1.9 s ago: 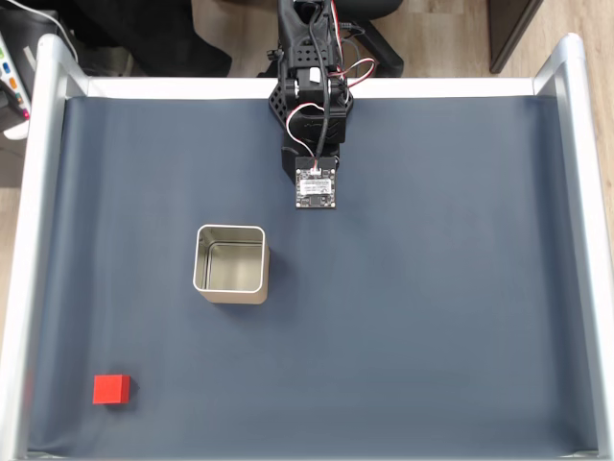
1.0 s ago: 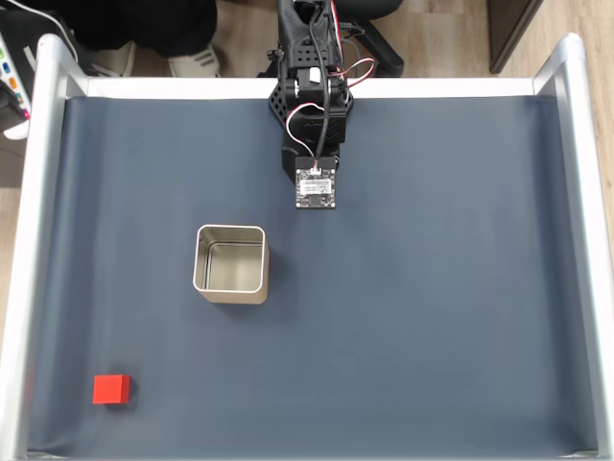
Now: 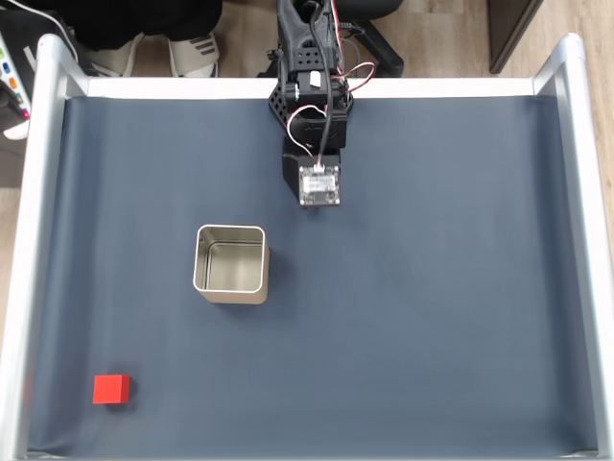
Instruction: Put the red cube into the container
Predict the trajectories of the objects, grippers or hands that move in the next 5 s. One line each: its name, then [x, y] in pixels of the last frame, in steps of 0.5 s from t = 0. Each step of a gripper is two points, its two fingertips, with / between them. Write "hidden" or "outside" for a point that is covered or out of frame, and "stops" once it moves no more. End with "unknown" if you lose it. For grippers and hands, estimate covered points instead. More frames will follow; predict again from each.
red cube: [111, 389] [111, 389] [111, 389] [111, 389] [111, 389] [111, 389] [111, 389] [111, 389] [108, 388] [92, 385] [85, 379]
gripper: [309, 210]/[309, 210] [308, 245]/[308, 245] [292, 262]/[292, 262] [205, 288]/[205, 288] [157, 328]/[168, 333] [107, 353]/[135, 369] [82, 365]/[119, 391] [81, 371]/[117, 397] [80, 376]/[115, 401] [74, 380]/[93, 395] [80, 381]/[82, 382]

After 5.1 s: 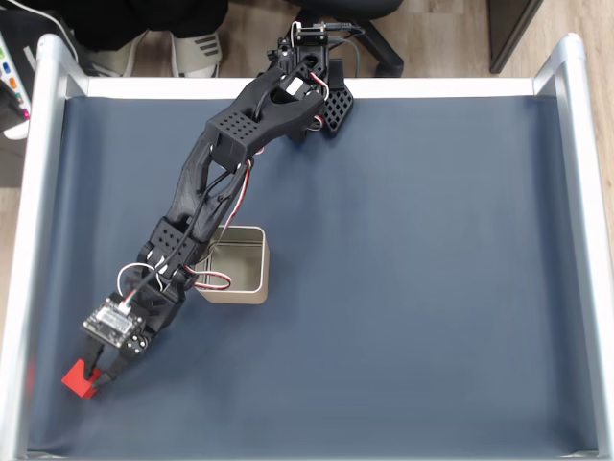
red cube: [83, 378] [83, 378] [83, 378] [83, 378] [83, 378] [83, 378] [79, 374] [74, 366] [74, 360] [102, 367] [137, 355]
gripper: [86, 378]/[87, 379] [94, 379]/[99, 383] [80, 364]/[112, 386] [56, 357]/[91, 385] [56, 361]/[89, 389] [50, 361]/[81, 391] [52, 362]/[77, 385] [52, 362]/[76, 382] [58, 359]/[74, 371] [88, 357]/[103, 367] [110, 365]/[126, 375]

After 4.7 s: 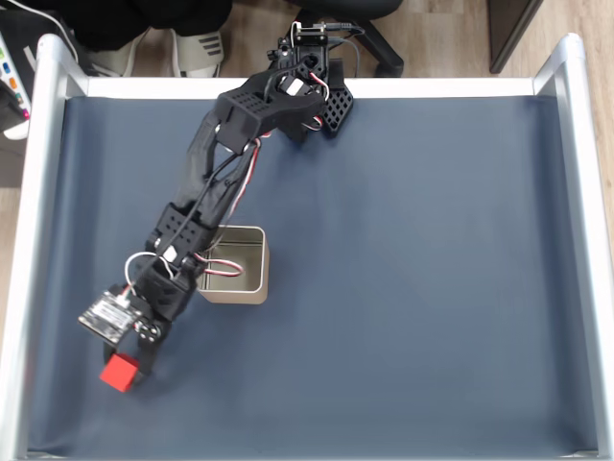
red cube: [121, 373] [147, 344] [173, 315] [202, 283] [232, 250] [229, 255] [228, 257] [228, 257] [233, 256] [248, 255] [248, 255]
gripper: [106, 369]/[121, 379] [108, 359]/[124, 369] [152, 321]/[171, 329] [195, 277]/[215, 284] [218, 254]/[237, 260] [217, 259]/[234, 266] [214, 260]/[231, 267] [214, 260]/[233, 268] [216, 259]/[238, 268] [214, 259]/[243, 272] [210, 262]/[234, 273]

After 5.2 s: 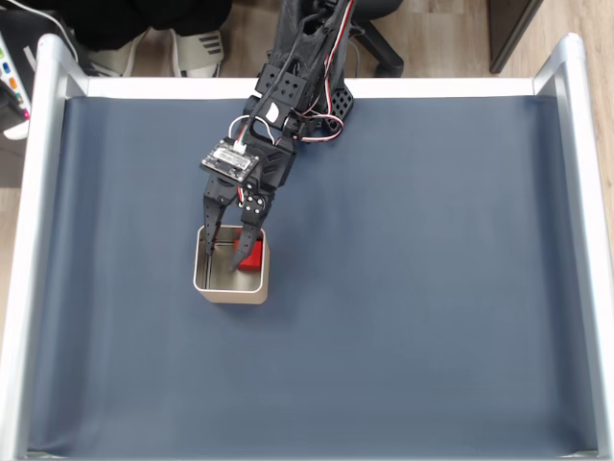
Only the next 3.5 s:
gripper: [210, 262]/[226, 269] [237, 277]/[237, 277] [296, 260]/[296, 260] [305, 248]/[305, 248] [305, 227]/[305, 227] [305, 203]/[305, 203] [305, 192]/[305, 192] [305, 192]/[305, 192]

